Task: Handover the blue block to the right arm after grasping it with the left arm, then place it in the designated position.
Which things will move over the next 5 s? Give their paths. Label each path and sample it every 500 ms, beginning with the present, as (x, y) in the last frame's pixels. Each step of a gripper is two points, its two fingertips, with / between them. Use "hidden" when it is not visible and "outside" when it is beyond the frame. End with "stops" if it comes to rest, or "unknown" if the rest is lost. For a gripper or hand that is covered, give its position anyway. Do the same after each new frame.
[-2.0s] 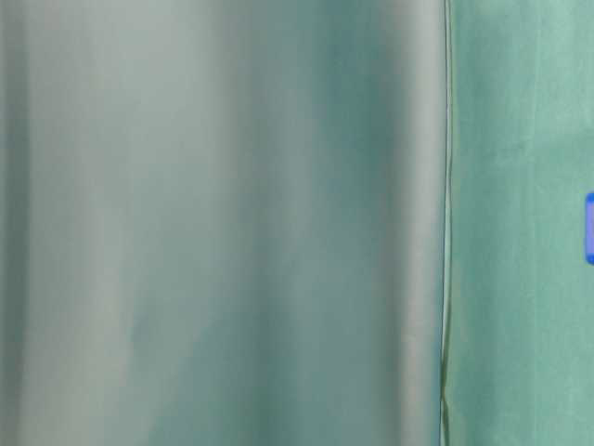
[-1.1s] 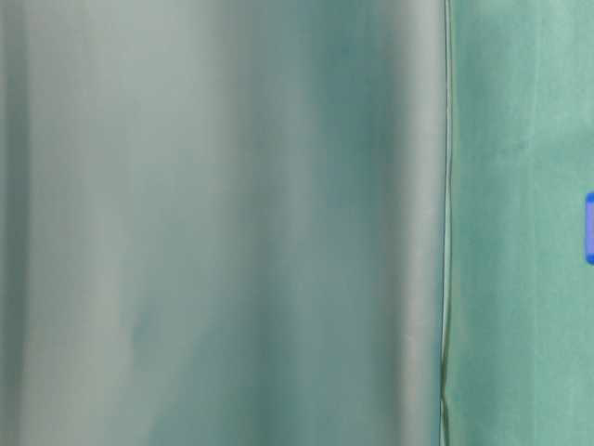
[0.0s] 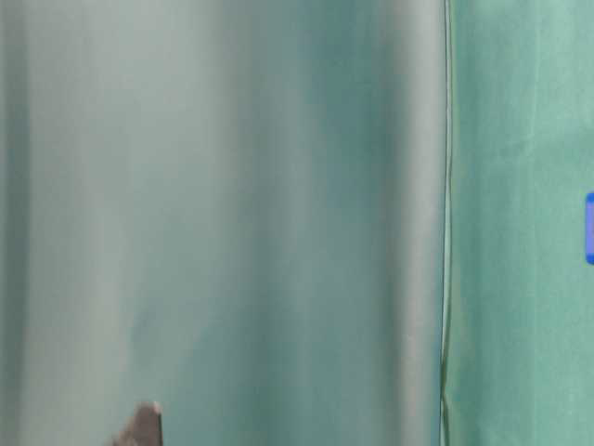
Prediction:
left gripper: (148, 407)/(154, 409) (187, 357)/(190, 357) (226, 307)/(226, 306) (265, 258)/(262, 254) (284, 263)/(280, 254) (292, 266)/(287, 254) (290, 264)/(286, 253) (289, 262)/(285, 252) (398, 245)/(393, 241) (507, 235)/(504, 234) (592, 228)/(592, 228)

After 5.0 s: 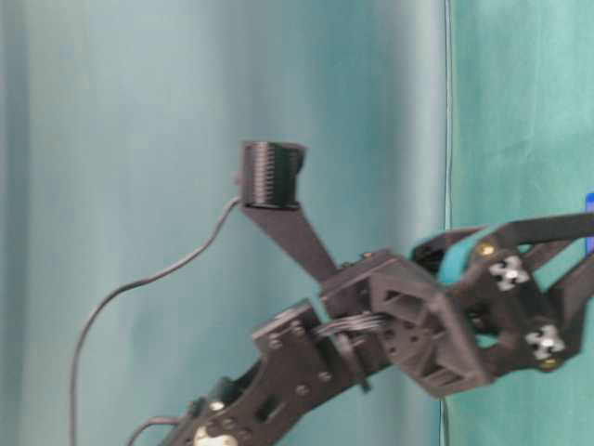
blue block: (590, 229) (590, 229) (587, 232) (583, 239) (397, 238) (214, 245) (194, 247) (187, 248) (187, 248) (161, 252) (140, 257)
left gripper: (592, 228)/(592, 228) (592, 233)/(592, 231) (592, 235)/(592, 234) (592, 242)/(592, 240) (429, 230)/(424, 236) (239, 235)/(235, 242) (216, 237)/(214, 244) (207, 238)/(206, 245) (207, 238)/(206, 245) (176, 238)/(181, 248) (147, 241)/(160, 252)

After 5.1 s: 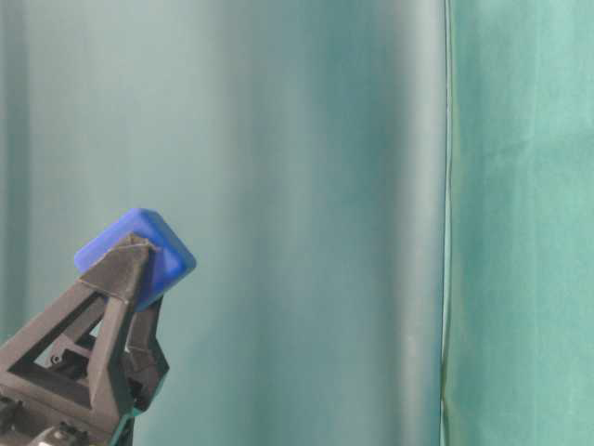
blue block: (135, 258) (135, 258) (135, 258) (135, 258) (135, 258) (135, 258) (135, 258) (135, 258) (135, 258) (132, 259) (122, 260)
right gripper: outside outside outside outside outside outside outside outside outside (38, 122)/(156, 98) (48, 251)/(172, 229)

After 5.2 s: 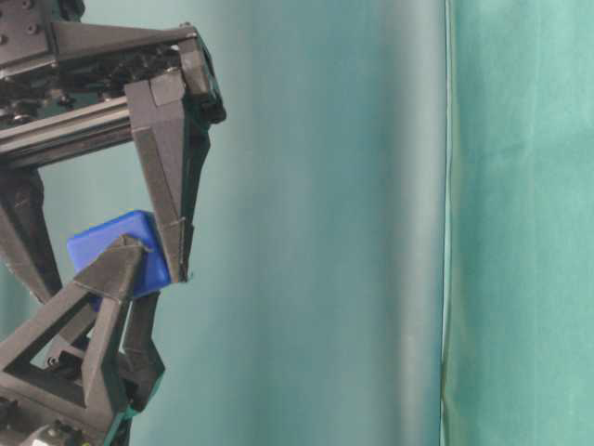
blue block: (119, 260) (117, 260) (122, 258) (122, 258) (123, 257) (120, 225) (120, 183) (121, 171) (116, 160) (116, 155) (119, 154)
left gripper: (133, 242)/(148, 253) (131, 242)/(147, 252) (135, 241)/(150, 251) (135, 241)/(150, 251) (134, 246)/(154, 250) (125, 281)/(153, 274) (117, 322)/(150, 307) stops
right gripper: (52, 301)/(178, 280) (78, 301)/(174, 282) (84, 300)/(178, 280) (84, 300)/(178, 280) (85, 299)/(179, 278) (85, 271)/(176, 248) (92, 231)/(176, 205) (102, 217)/(142, 199) (105, 203)/(100, 196) (109, 201)/(102, 193) (112, 201)/(105, 192)

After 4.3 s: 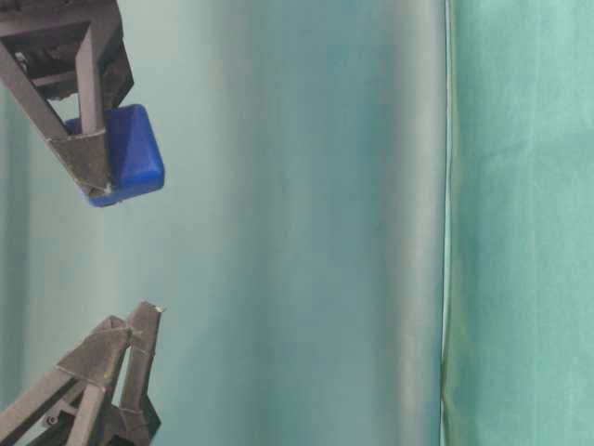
blue block: (115, 155) (118, 154) (121, 154) (127, 152) (133, 150) (147, 144) (198, 120) (255, 129) (404, 178) (546, 230) (578, 260)
right gripper: (108, 202)/(100, 193) (111, 201)/(104, 192) (114, 200)/(107, 192) (120, 198)/(113, 191) (127, 196)/(121, 189) (142, 189)/(137, 184) (196, 162)/(195, 162) (256, 170)/(257, 171) (411, 218)/(417, 219) (560, 268)/(567, 270) (592, 295)/(592, 295)

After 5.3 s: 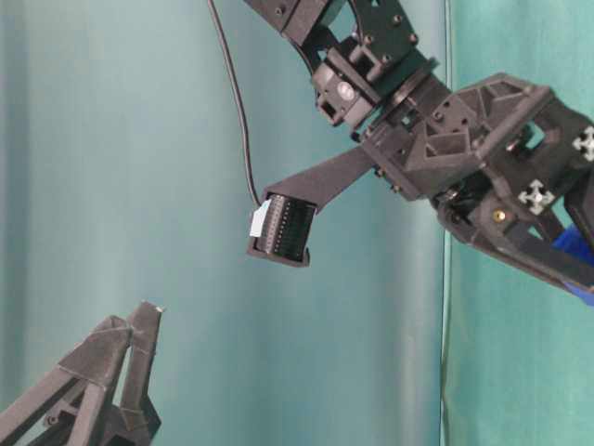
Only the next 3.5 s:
blue block: (579, 263) (580, 230) (581, 198) stops
right gripper: (592, 298)/(592, 297) (592, 295)/(592, 302) (592, 292)/(592, 307) (512, 283)/(554, 298) (323, 247)/(329, 254) (232, 197)/(228, 206) (204, 178)/(197, 187) (162, 149)/(148, 148)

